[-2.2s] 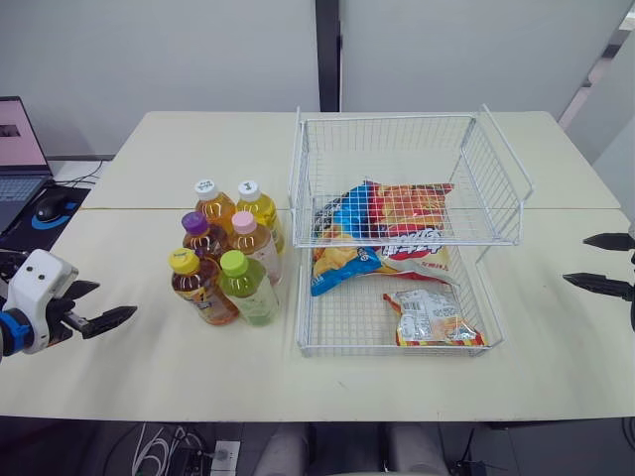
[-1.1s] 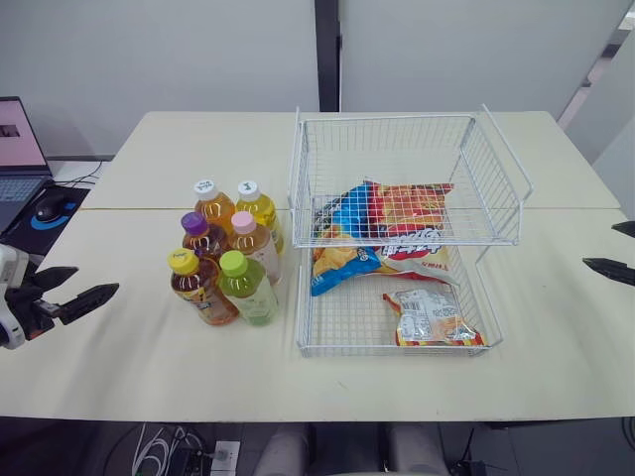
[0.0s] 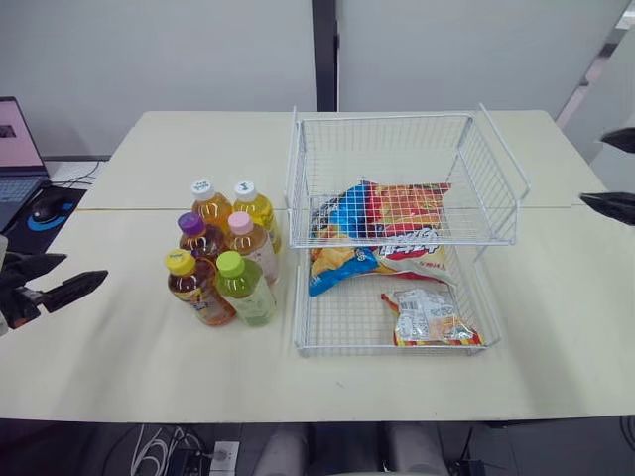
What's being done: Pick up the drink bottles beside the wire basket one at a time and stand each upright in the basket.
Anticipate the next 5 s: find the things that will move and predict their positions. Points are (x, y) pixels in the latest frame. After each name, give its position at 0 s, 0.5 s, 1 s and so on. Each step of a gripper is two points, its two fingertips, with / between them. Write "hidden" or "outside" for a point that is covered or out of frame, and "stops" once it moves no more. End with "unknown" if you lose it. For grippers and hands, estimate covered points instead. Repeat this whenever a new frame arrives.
yellow-capped iced tea bottle: (199, 288) (202, 288) (210, 284) (208, 284) (195, 270) (174, 248) (153, 226) (133, 141) (276, 65) (407, 90) (440, 109)
white-capped orange drink bottle: (214, 215) (217, 215) (227, 212) (224, 213) (223, 213) (223, 213) (223, 213) (223, 213) (214, 213) hidden hidden
left gripper: (67, 256)/(108, 272) (59, 273)/(103, 290) (114, 236)/(169, 250) (158, 237)/(210, 247) (167, 222)/(213, 231) (152, 195)/(189, 207) (137, 168)/(166, 182) (97, 38)/(130, 57) (275, 0)/(297, 2) (433, 15)/(452, 31) (472, 18)/(503, 44)
right gripper: (599, 139)/(578, 196) (435, 144)/(452, 218) (403, 168)/(427, 237) (405, 170)/(429, 239) (407, 166)/(430, 235) (408, 159)/(431, 228) (410, 152)/(432, 220) (439, 130)/(450, 199) (499, 127)/(492, 190) (556, 127)/(532, 186) (576, 129)/(545, 185)

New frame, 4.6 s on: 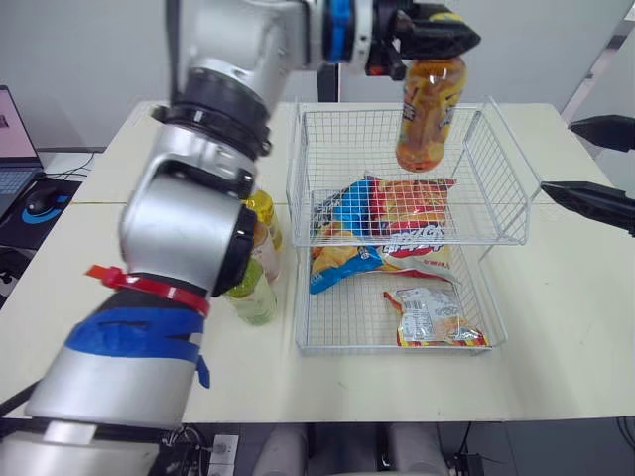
yellow-capped iced tea bottle: (432, 98) (442, 112) (445, 120) (439, 119) (438, 119) (446, 121) stops
purple-capped dark tea bottle: hidden hidden hidden hidden (201, 249) (209, 246) (206, 247) (206, 247) (186, 237) (166, 227) (117, 137)
left gripper: (462, 19)/(481, 39) (475, 18)/(508, 45) (448, 10)/(487, 34) (316, 0)/(353, 24) (150, 58)/(193, 94) (77, 182)/(121, 204) (159, 194)/(205, 202) (174, 203)/(220, 208) (156, 190)/(193, 196) (139, 176)/(165, 183) (68, 46)/(95, 58)
right gripper: (568, 127)/(540, 185) (578, 129)/(546, 185) (590, 123)/(552, 178) (576, 111)/(541, 173) (500, 124)/(487, 194) (409, 150)/(421, 223) (406, 147)/(419, 219) (405, 145)/(418, 216) (412, 139)/(424, 211) (418, 134)/(429, 206) (460, 115)/(459, 183)

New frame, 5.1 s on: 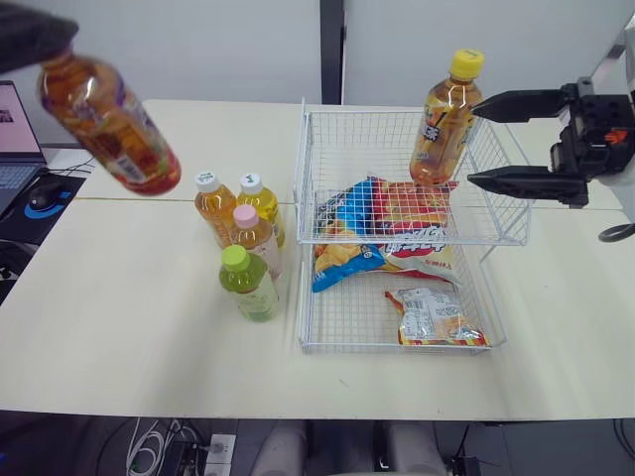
yellow-capped iced tea bottle: (446, 121) (440, 118) (443, 118) (442, 118) (441, 119) (439, 119) (432, 119) (437, 120) (443, 121) stops
purple-capped dark tea bottle: (106, 115) (241, 41) (360, 78) (387, 113) (388, 114) (386, 115) (379, 115) (385, 116) (391, 117) stops
white-capped orange drink bottle: (218, 210) (211, 211) (211, 211) (212, 211) (212, 211) (211, 212) (205, 213) (211, 212) (217, 210) (216, 210) (185, 184)
left gripper: (52, 14)/(79, 27) outside (372, 0)/(391, 0) (394, 31)/(414, 46) (376, 14)/(402, 23) (326, 2)/(360, 11) (152, 15)/(197, 40) (155, 91)/(202, 107) (158, 168)/(206, 175) (178, 172)/(224, 177) (150, 138)/(189, 144)
right gripper: (470, 110)/(466, 178) (522, 116)/(505, 179) (552, 118)/(524, 178) (574, 120)/(542, 179) (577, 119)/(544, 178) (562, 118)/(532, 179) (474, 120)/(465, 188) (445, 130)/(440, 199) (416, 140)/(415, 209) (417, 137)/(416, 208) (428, 133)/(426, 203)

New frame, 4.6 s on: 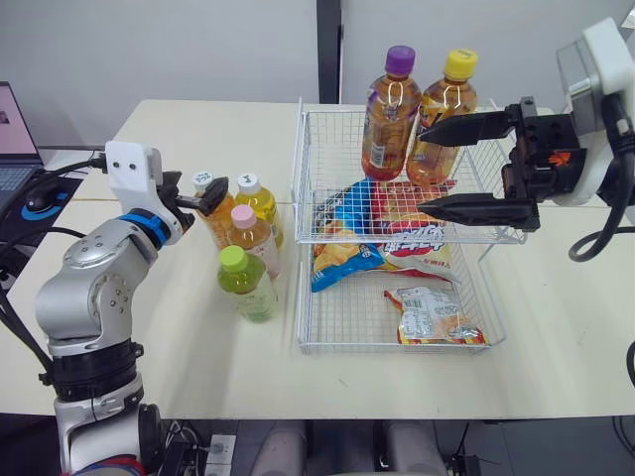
white-capped orange drink bottle: (216, 210) (177, 178) (138, 145) (182, 49) (292, 43) (333, 74) (339, 104) (339, 112) (337, 112) (342, 113) (348, 115)
left gripper: (182, 173)/(227, 178) (142, 129)/(179, 136) (103, 86)/(131, 94) outside (322, 0)/(343, 0) (340, 0)/(359, 6) (344, 21)/(369, 41) (304, 14)/(339, 32) (198, 46)/(242, 59) (142, 165)/(191, 194) (175, 240)/(217, 260)
right gripper: (418, 137)/(417, 207) (431, 131)/(428, 202) (444, 126)/(440, 196) (485, 118)/(473, 183) (507, 121)/(488, 185) (520, 120)/(495, 185) (524, 118)/(499, 183) (528, 112)/(501, 178) (509, 109)/(487, 180) (452, 138)/(451, 211) (421, 167)/(435, 239)

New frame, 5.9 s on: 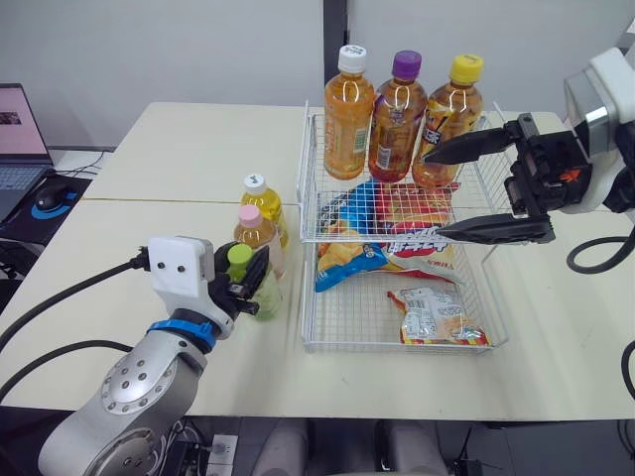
yellow-capped iced tea bottle: (449, 124) (452, 125) (447, 123) (446, 122) (441, 121) stops
purple-capped dark tea bottle: (398, 119) (402, 120) (397, 118) (395, 117) (389, 116) (386, 115) (386, 115) (384, 116) (384, 116) (386, 117) (390, 118)
white-capped orange drink bottle: (348, 115) (352, 115) (346, 114) (345, 113) (340, 112) (337, 112) (337, 112) (334, 114) (333, 114) (336, 114) (341, 115)
green-capped green tea bottle: (252, 282) (226, 263) (165, 148) (302, 61) (395, 112) (435, 142) (435, 149) (429, 150) (427, 150) (428, 150) (432, 151)
left gripper: (242, 242)/(268, 246) (213, 217)/(240, 228) (124, 49)/(157, 69) (291, 0)/(317, 0) (408, 38)/(432, 55) (459, 65)/(480, 87) (475, 70)/(497, 100) (437, 17)/(461, 52) (230, 20)/(267, 56) (94, 136)/(144, 165) (122, 197)/(173, 220)
right gripper: (423, 160)/(437, 232) (437, 150)/(443, 220) (462, 129)/(464, 199) (504, 127)/(497, 196) (528, 139)/(513, 206) (552, 137)/(530, 205) (562, 133)/(536, 202) (559, 133)/(534, 202) (563, 119)/(534, 190) (519, 128)/(504, 201) (467, 142)/(466, 217)

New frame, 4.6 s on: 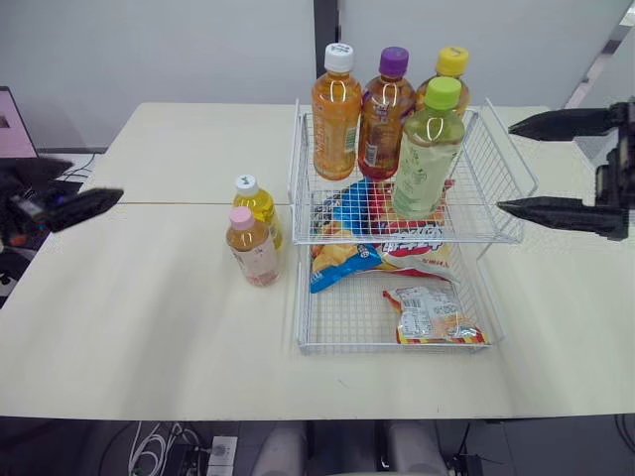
pink-capped peach tea bottle: (252, 247) (256, 246) (259, 245) (259, 245) (259, 245) (227, 243) (269, 171) (311, 100) (356, 134) (377, 139) (381, 141)
left gripper: (72, 164)/(124, 191) (134, 205)/(185, 228) (200, 214)/(250, 228) (227, 205)/(279, 212) (235, 208)/(265, 210) (198, 205)/(232, 209) (255, 112)/(283, 114) (311, 19)/(333, 19) (365, 59)/(386, 85) (385, 64)/(408, 91) (398, 46)/(424, 80)
right gripper: (508, 131)/(496, 204) (457, 145)/(459, 220) (437, 152)/(445, 227) (440, 151)/(447, 225) (442, 151)/(449, 225) (454, 140)/(458, 215) (478, 134)/(476, 207) (501, 128)/(494, 198) (513, 131)/(502, 202) (521, 124)/(507, 195) (527, 121)/(511, 193)

